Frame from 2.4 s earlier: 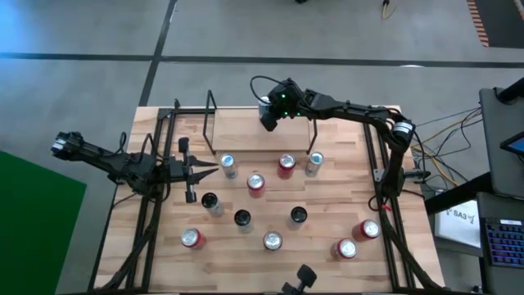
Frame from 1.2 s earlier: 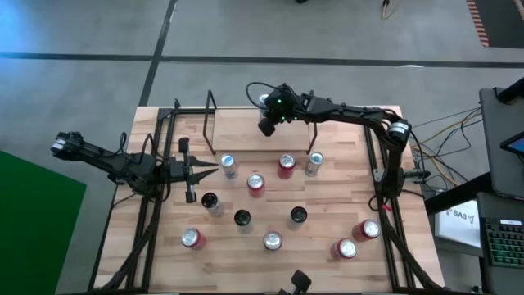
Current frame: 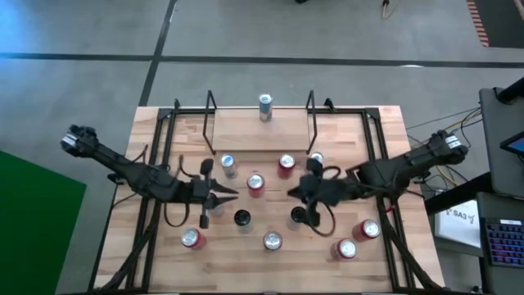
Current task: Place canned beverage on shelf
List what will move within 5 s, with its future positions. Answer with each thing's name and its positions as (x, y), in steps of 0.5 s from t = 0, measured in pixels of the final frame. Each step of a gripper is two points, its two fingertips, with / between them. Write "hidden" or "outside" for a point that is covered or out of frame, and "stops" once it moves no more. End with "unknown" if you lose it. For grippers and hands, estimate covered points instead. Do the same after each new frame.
robot's left gripper: (239, 195)/(239, 197) (238, 214)/(237, 217) (242, 225)/(241, 227) (236, 233)/(236, 235) (220, 241)/(220, 243) (188, 236)/(188, 236) (189, 229)/(190, 232) (182, 223)/(192, 242) (184, 225)/(194, 245) (188, 229)/(197, 246) (187, 232)/(194, 247)
robot's right gripper: (288, 196)/(288, 196) (301, 233)/(301, 232) (304, 246)/(304, 246) (300, 246)/(300, 246) stops

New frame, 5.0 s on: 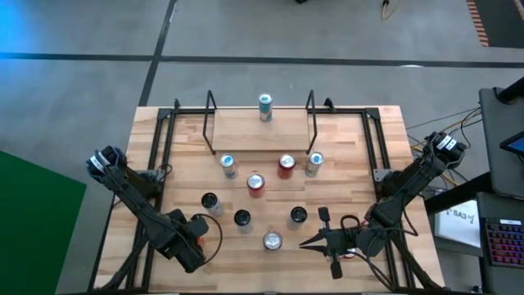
red soda can: (194, 239) (207, 218) (220, 198) (230, 166) (236, 135) (239, 127) (241, 125) (243, 126) (243, 126) (244, 128) (241, 130)
robot's left gripper: (187, 232)/(194, 247) (187, 221)/(193, 239) (208, 192)/(212, 211) (221, 147)/(225, 165) (221, 114)/(228, 129) (228, 112)/(234, 127) (234, 116)/(238, 130) (238, 118)/(243, 131) (239, 114)/(244, 127) (238, 118)/(242, 130) (237, 118)/(242, 131)
robot's right gripper: (299, 247)/(299, 247) (296, 243)/(296, 243) (289, 229)/(289, 228) (293, 220)/(293, 220) (292, 191)/(292, 191) (292, 182)/(292, 182) (293, 162)/(293, 161) (293, 158)/(293, 158) (293, 155)/(293, 155) stops

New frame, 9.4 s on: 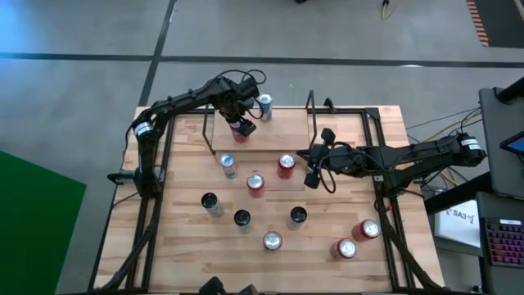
robot's left gripper: (233, 121)/(242, 131) (231, 120)/(243, 133) (234, 109)/(245, 123) (238, 115)/(243, 130) (240, 141)/(240, 141) (238, 139)/(238, 139) (239, 135)/(239, 135) (239, 130)/(239, 130) (237, 128)/(237, 128) (235, 128)/(235, 128) (236, 124)/(236, 124)

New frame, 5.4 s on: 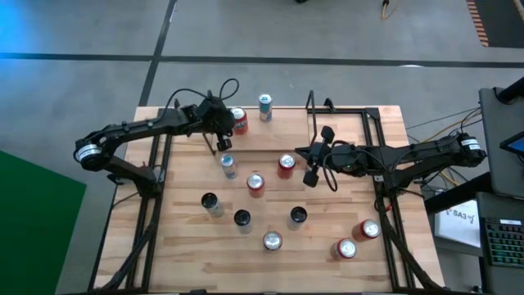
robot's left gripper: (231, 127)/(231, 127) (233, 122)/(233, 122) (234, 121)/(234, 121) (241, 126)/(241, 126) (240, 122)/(240, 122) (237, 123)/(237, 123) (235, 120)/(235, 120) (235, 117)/(235, 117) (238, 125)/(238, 125) (240, 120)/(240, 120) (240, 117)/(240, 117)

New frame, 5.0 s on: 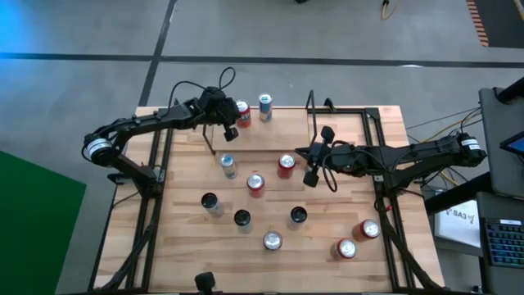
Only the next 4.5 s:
robot's left gripper: (240, 117)/(240, 117) (237, 114)/(237, 114) (239, 120)/(239, 120) (240, 115)/(240, 115) (239, 113)/(239, 113) (237, 112)/(237, 112) (238, 109)/(238, 109) (240, 121)/(240, 121) (227, 134)/(227, 134) (223, 142)/(223, 142)
robot's right gripper: (294, 151)/(294, 150) (294, 151)/(294, 150) (294, 151)/(294, 150) (294, 151)/(294, 151) (294, 151)/(294, 151) (294, 151)/(294, 151) (294, 151)/(295, 151) (295, 149)/(295, 149) (292, 147)/(292, 147) (283, 161)/(283, 161)

